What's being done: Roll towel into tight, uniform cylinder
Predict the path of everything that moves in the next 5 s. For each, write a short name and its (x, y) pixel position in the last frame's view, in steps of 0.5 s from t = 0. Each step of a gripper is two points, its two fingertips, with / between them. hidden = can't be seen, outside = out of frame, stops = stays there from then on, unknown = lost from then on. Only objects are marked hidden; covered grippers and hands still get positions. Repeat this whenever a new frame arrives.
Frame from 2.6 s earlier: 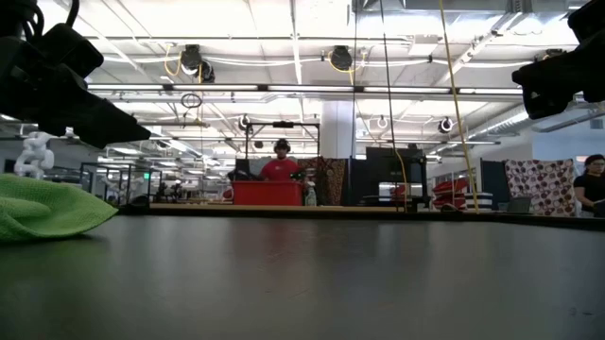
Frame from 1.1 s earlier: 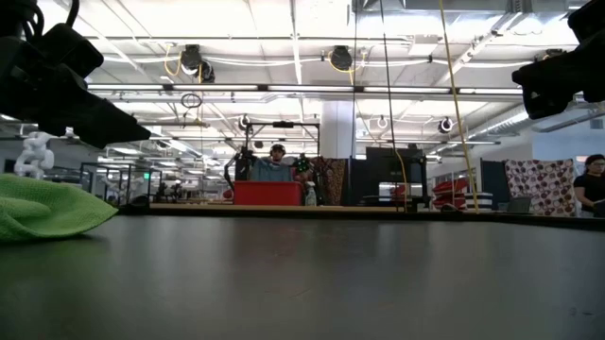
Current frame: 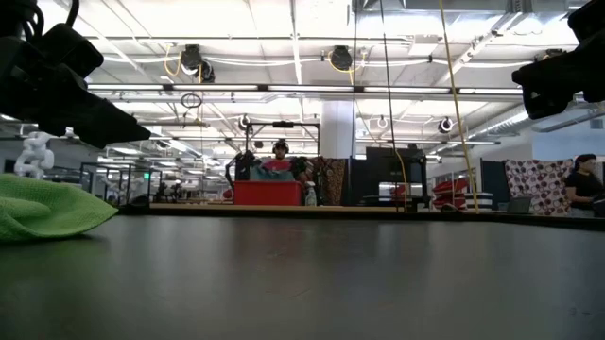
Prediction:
right gripper: (512, 75)/(513, 79) (512, 75)/(513, 79) (512, 75)/(513, 79) (512, 75)/(513, 79) (512, 75)/(513, 79) (512, 75)/(513, 79) (512, 75)/(513, 79) (512, 75)/(513, 79) (512, 75)/(513, 79) (515, 61)/(512, 68) (523, 24)/(514, 30)

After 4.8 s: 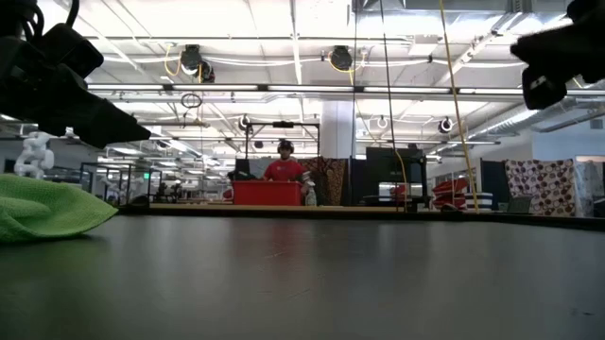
left gripper: (149, 132)/(148, 137) (138, 113)/(151, 129) (141, 93)/(155, 114) (140, 75)/(155, 101) outside outside outside outside outside outside outside
right gripper: (518, 40)/(510, 50) (529, 0)/(519, 0) outside outside outside outside (40, 87)/(66, 80) (40, 138)/(59, 123) (11, 178)/(17, 163) (0, 241)/(0, 224) (39, 231)/(38, 225)

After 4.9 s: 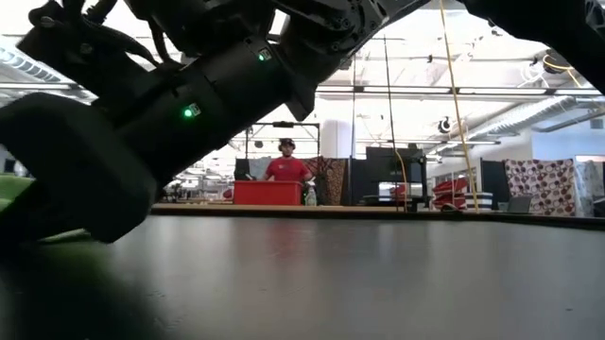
green towel: (40, 209) (83, 209) (119, 209) (156, 210) (167, 211) (165, 212) (167, 209) (178, 171) (254, 122) (342, 67) (358, 102)
left gripper: outside outside outside (3, 189)/(0, 184) (29, 209)/(0, 204) (21, 231)/(0, 227) (11, 198)/(6, 197) (62, 80)/(54, 81) outside outside outside
right gripper: (0, 241)/(0, 234) (196, 193)/(192, 188) (263, 187)/(258, 184) (330, 182)/(324, 179) (348, 179)/(343, 177) (341, 179)/(335, 176) (341, 172)/(335, 169) (339, 83)/(333, 81) outside outside outside

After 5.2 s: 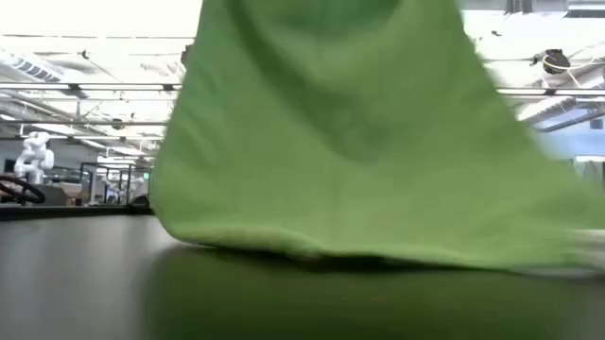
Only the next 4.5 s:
green towel: (345, 142) (342, 176) (354, 208) (383, 230) (383, 230) (386, 231) (392, 231) (399, 230) (371, 220) (342, 216)
left gripper: outside outside (232, 132)/(238, 127) (210, 163)/(225, 150) (176, 216)/(204, 202) (192, 232)/(209, 221) (230, 231)/(238, 221) (233, 217)/(238, 210) (223, 171)/(228, 164) (199, 170)/(206, 166)
right gripper: outside outside (417, 135)/(413, 132) (427, 136)/(421, 134) (431, 145)/(415, 148) (420, 174)/(405, 170) (392, 170)/(384, 162) (394, 180)/(389, 175) (403, 225)/(398, 221) (390, 227)/(386, 224)

